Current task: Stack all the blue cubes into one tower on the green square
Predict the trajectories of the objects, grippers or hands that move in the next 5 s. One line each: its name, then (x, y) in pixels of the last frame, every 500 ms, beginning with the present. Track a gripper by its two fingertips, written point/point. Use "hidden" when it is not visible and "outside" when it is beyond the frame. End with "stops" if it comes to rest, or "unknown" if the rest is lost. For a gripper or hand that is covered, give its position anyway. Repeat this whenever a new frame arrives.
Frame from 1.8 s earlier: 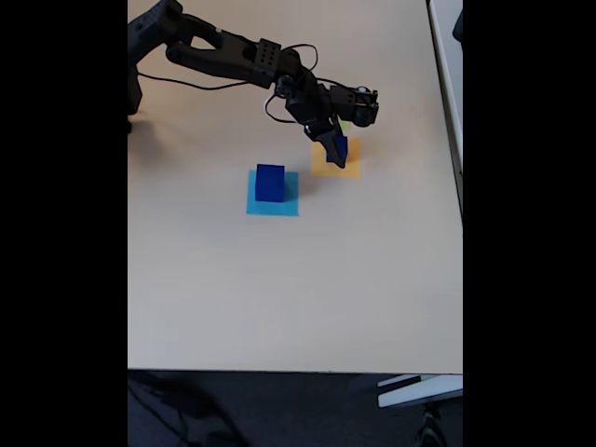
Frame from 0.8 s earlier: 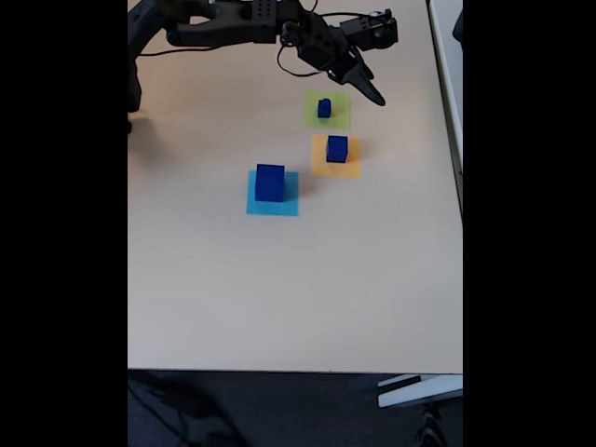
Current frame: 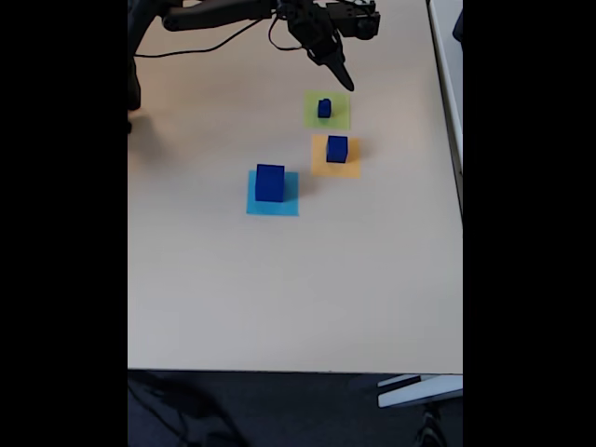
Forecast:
gripper: (346, 62)/(355, 89) (339, 61)/(347, 87) (335, 77)/(343, 100) (329, 86)/(335, 106) (326, 91)/(331, 109) (326, 93)/(331, 109) (326, 94)/(329, 105) (327, 94)/(330, 103) (327, 94)/(329, 99) (326, 95)/(327, 97) (329, 92)/(329, 94)

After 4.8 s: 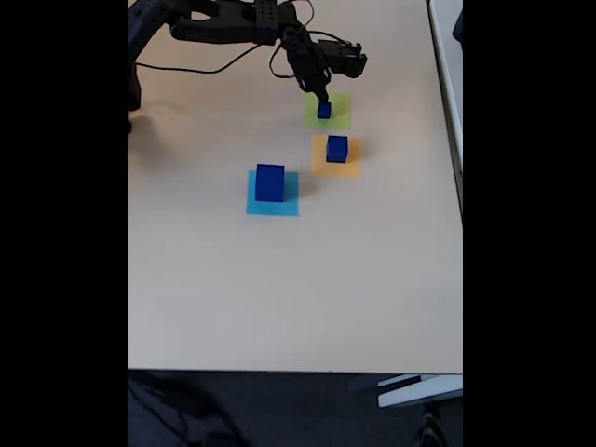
tiny blue cube: (325, 100) (321, 108) (316, 116) (308, 128) (294, 144) (280, 161) (273, 169) (271, 171) (272, 172) stops
gripper: (326, 95)/(326, 97) (336, 85)/(336, 87) (322, 111)/(322, 113) (303, 128)/(304, 130) (283, 148)/(283, 150) (276, 162)/(276, 164) (273, 166)/(273, 168) (273, 169)/(272, 172) (273, 170)/(273, 173) (273, 171)/(273, 176) (278, 168)/(277, 179)

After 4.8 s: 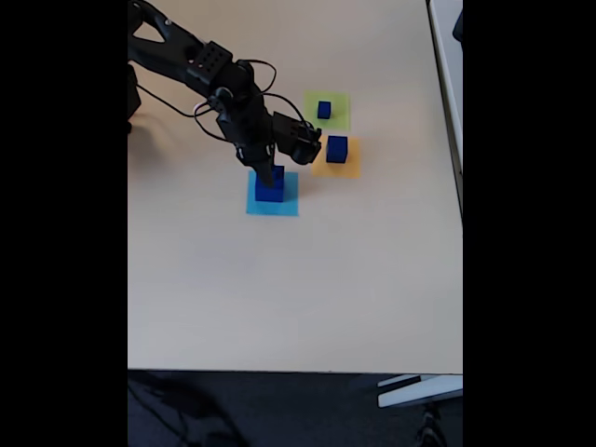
small blue cube: (324, 110) hidden hidden (324, 110) (324, 110) (324, 109) (324, 107) (326, 105) (338, 113) (337, 129) (341, 132)
gripper: (275, 172)/(274, 184) (295, 150)/(295, 163) (328, 97)/(331, 118) (329, 105)/(330, 128) (331, 98)/(332, 121) (327, 101)/(328, 123) (326, 100)/(326, 111) (327, 102)/(327, 108) (338, 109)/(339, 116) (339, 129)/(339, 136) (343, 129)/(343, 135)

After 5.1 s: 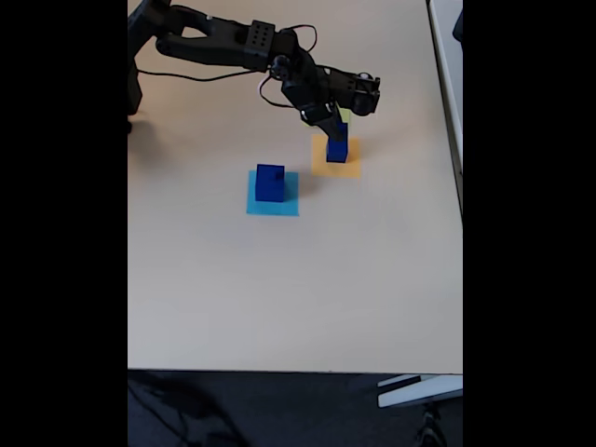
gripper: (344, 128)/(344, 135) (343, 133)/(343, 140) (342, 133)/(342, 140) (342, 134)/(342, 144) (344, 133)/(345, 149) (375, 89)/(380, 106) (327, 119)/(331, 136) (292, 147)/(293, 165) (280, 156)/(281, 173) (278, 161)/(278, 178) (275, 165)/(275, 181)

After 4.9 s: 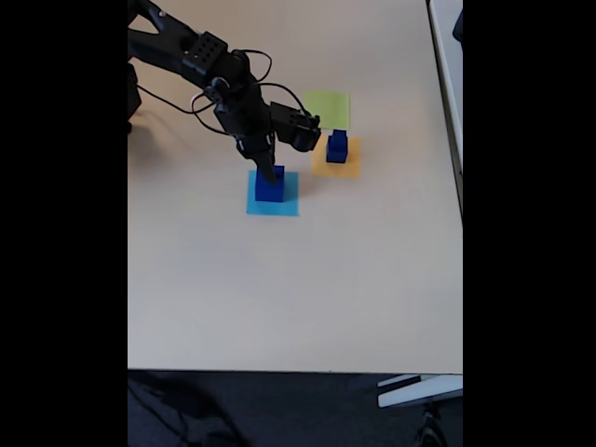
tiny blue cube: (278, 174) (278, 174) (277, 173) (275, 171) (274, 170) (297, 147) (329, 129) (342, 128) (342, 128) (344, 127) (342, 131)
gripper: (275, 165)/(275, 181) (276, 167)/(276, 182) (276, 167)/(276, 176) (276, 167)/(276, 173) (276, 167)/(276, 170) (302, 144)/(302, 147) (334, 126)/(334, 129) (346, 123)/(346, 126) (346, 124)/(346, 127) (349, 123)/(349, 126) (346, 128)/(346, 131)

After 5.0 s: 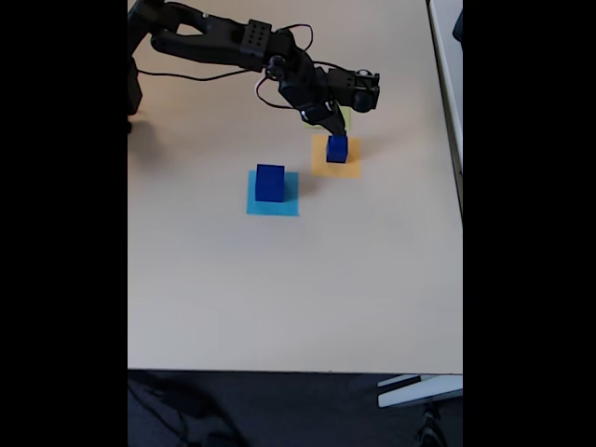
large blue cube: (270, 183) (270, 183) (270, 183) (270, 183) (270, 183) (270, 183) (270, 183) (272, 181) (274, 178) (274, 178) (288, 136)
gripper: (346, 128)/(346, 131) (346, 129)/(346, 132) (346, 129)/(346, 133) (354, 127)/(355, 138) (362, 111)/(367, 127) (322, 136)/(329, 159) (290, 153)/(292, 190) (276, 165)/(277, 200) (279, 167)/(279, 185) (280, 165)/(281, 182) (296, 123)/(295, 141)

